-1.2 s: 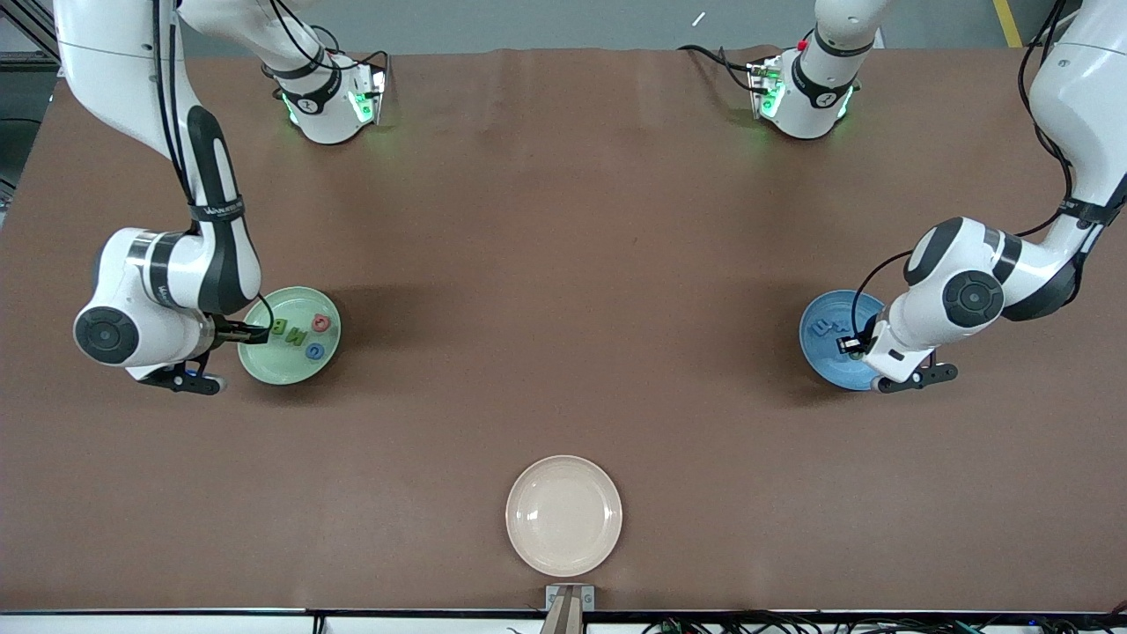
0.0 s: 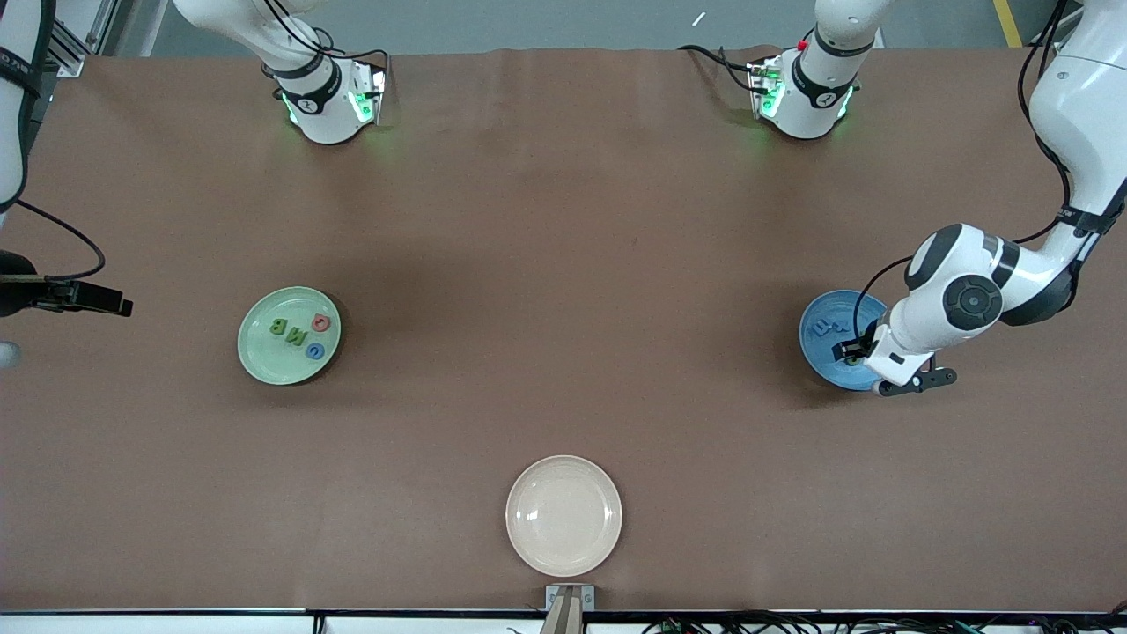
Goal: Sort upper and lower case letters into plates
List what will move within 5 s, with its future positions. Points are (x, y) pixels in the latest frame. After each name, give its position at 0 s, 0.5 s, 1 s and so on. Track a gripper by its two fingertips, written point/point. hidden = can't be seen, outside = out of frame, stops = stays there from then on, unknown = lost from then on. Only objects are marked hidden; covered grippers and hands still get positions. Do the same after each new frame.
robot's left gripper: (843, 356)/(874, 349) (845, 366)/(891, 355) (841, 370)/(887, 360) (821, 361)/(866, 353) (804, 355)/(849, 347) (797, 352)/(841, 345) (802, 354)/(847, 347) (844, 348)/(893, 342) (899, 320)/(954, 315) (965, 286)/(1031, 281) (995, 271)/(1066, 266)
robot's right gripper: (69, 307)/(130, 310) (63, 314)/(128, 314) (45, 305)/(112, 306) (39, 275)/(106, 276) (34, 253)/(103, 251) (29, 252)/(96, 247) (29, 252)/(97, 245) (33, 246)/(101, 239) (62, 242)/(132, 230) (65, 229)/(135, 217) (55, 222)/(126, 213)

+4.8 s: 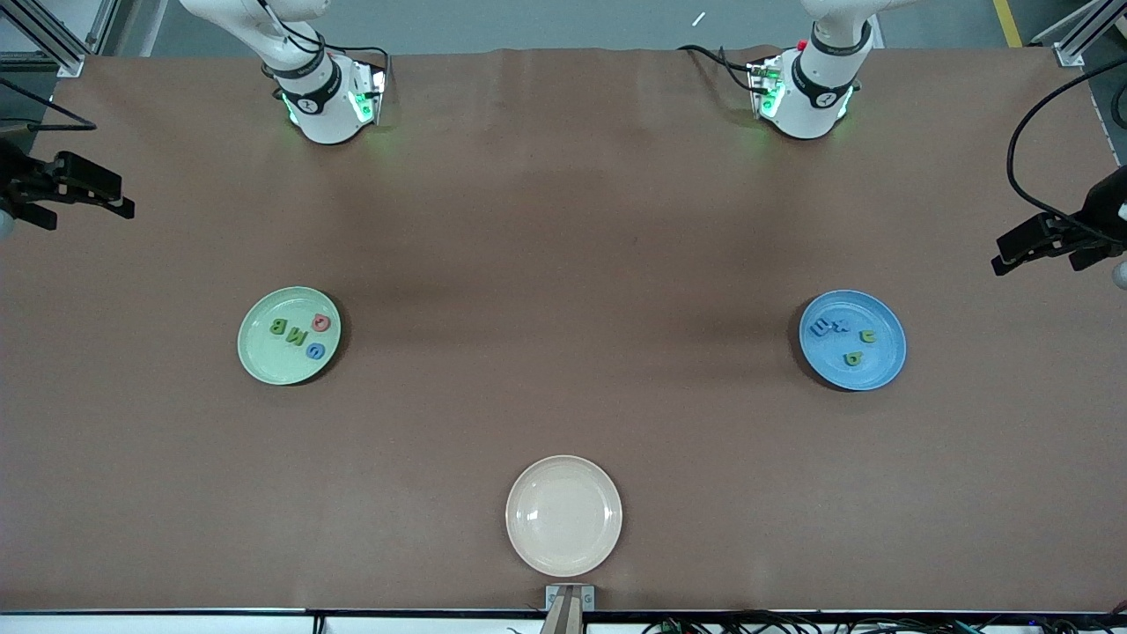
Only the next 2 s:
robot's left gripper: (996, 271)/(1067, 266) (982, 272)/(1054, 269) (973, 272)/(1044, 270) (979, 272)/(1049, 269) (991, 268)/(1064, 266)
robot's right gripper: (61, 223)/(132, 212) (45, 218)/(117, 212) (43, 213)/(114, 209) (49, 203)/(121, 197) (64, 197)/(136, 189)

